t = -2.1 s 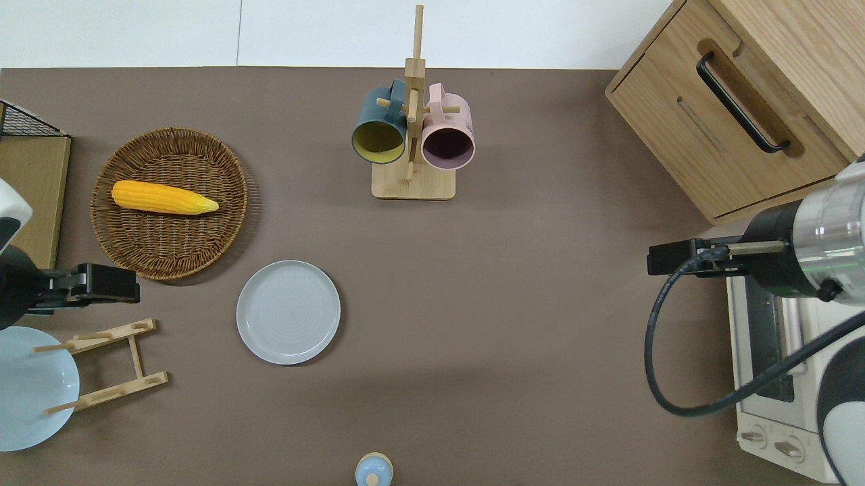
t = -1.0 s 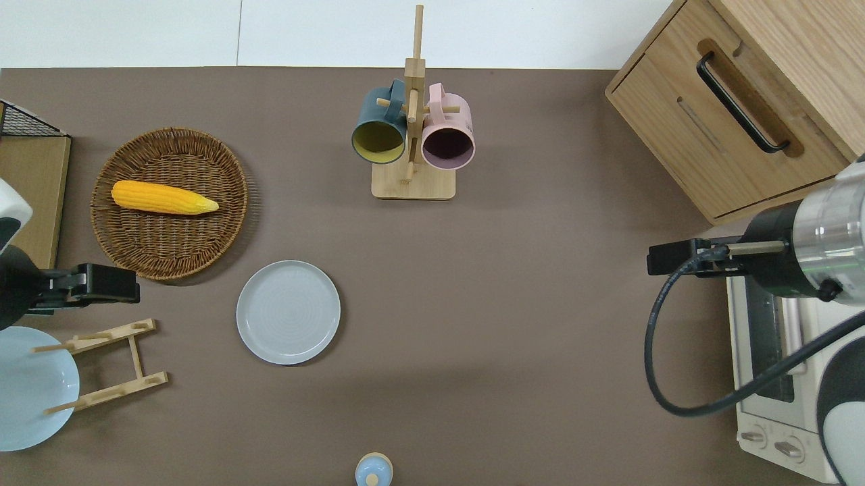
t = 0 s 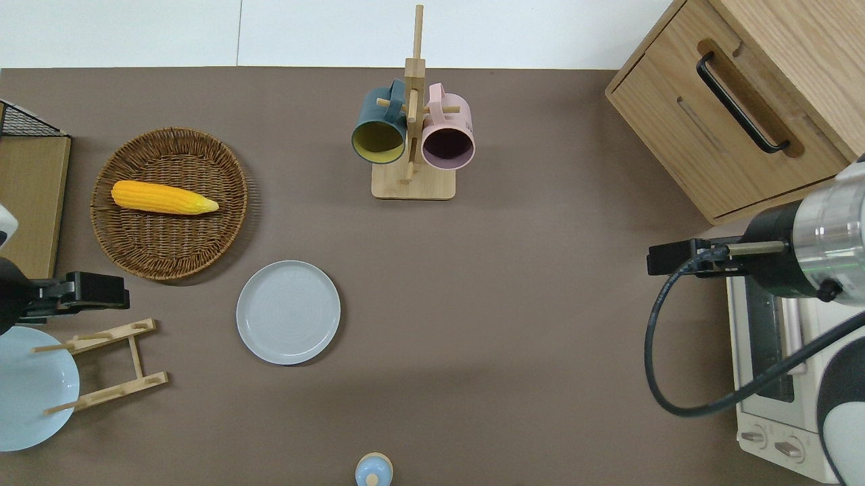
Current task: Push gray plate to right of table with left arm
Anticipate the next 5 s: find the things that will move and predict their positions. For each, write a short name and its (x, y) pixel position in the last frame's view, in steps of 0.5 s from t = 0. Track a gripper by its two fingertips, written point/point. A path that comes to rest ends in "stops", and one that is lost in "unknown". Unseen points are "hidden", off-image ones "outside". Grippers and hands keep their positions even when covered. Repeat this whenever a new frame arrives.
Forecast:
gray plate: (288, 312) (288, 312) (288, 312) (288, 312) (288, 312) (288, 312) (288, 312) (288, 312) (290, 312) (294, 312) (318, 312)
robot's left gripper: (126, 298)/(49, 312) (155, 297)/(84, 309) (186, 310)/(124, 321) (214, 318)/(158, 328) (237, 320)/(185, 328) (252, 321)/(203, 328) (260, 320)/(215, 327) (255, 321)/(238, 324) (248, 321)/(243, 322) (249, 321)/(247, 321) (274, 321)/(271, 322)

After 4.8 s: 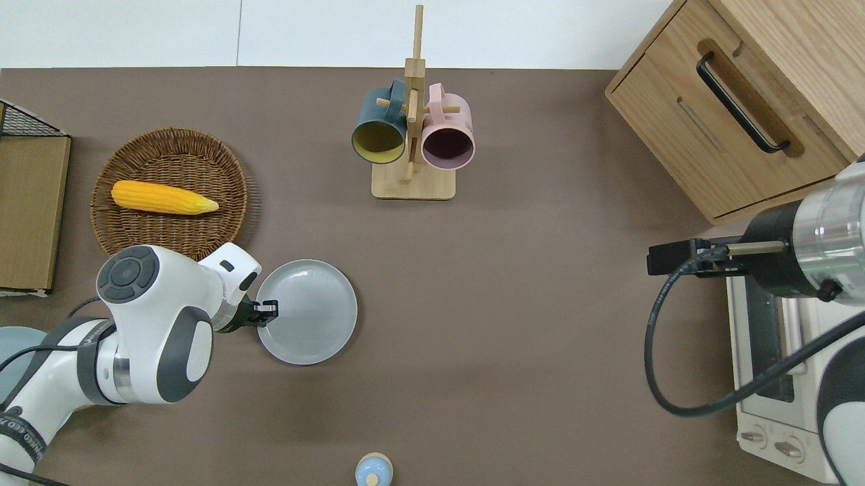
gray plate: (305, 312) (336, 312) (357, 311) (385, 313) (407, 317) (446, 324) (466, 326) (483, 329) (501, 330) (508, 331) (508, 331)
robot's left gripper: (262, 321)/(260, 322) (291, 322)/(289, 322) (317, 322)/(315, 323) (342, 326)/(340, 327) (375, 333)/(373, 333) (402, 337)/(400, 338) (423, 340)/(421, 341) (444, 343)/(442, 343) (463, 345)/(459, 347) (484, 338)/(439, 351) (469, 337)/(421, 346)

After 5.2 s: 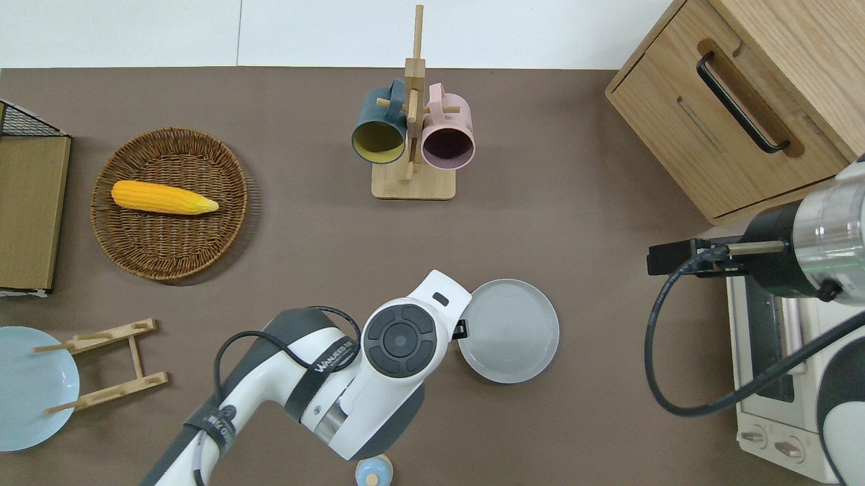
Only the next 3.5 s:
robot's left gripper: (444, 331)/(394, 338) (372, 316)/(319, 323) (305, 300)/(249, 305) (243, 290)/(184, 296) (200, 288)/(134, 296) (174, 290)/(101, 298) (153, 284)/(76, 294) (154, 282)/(76, 292)

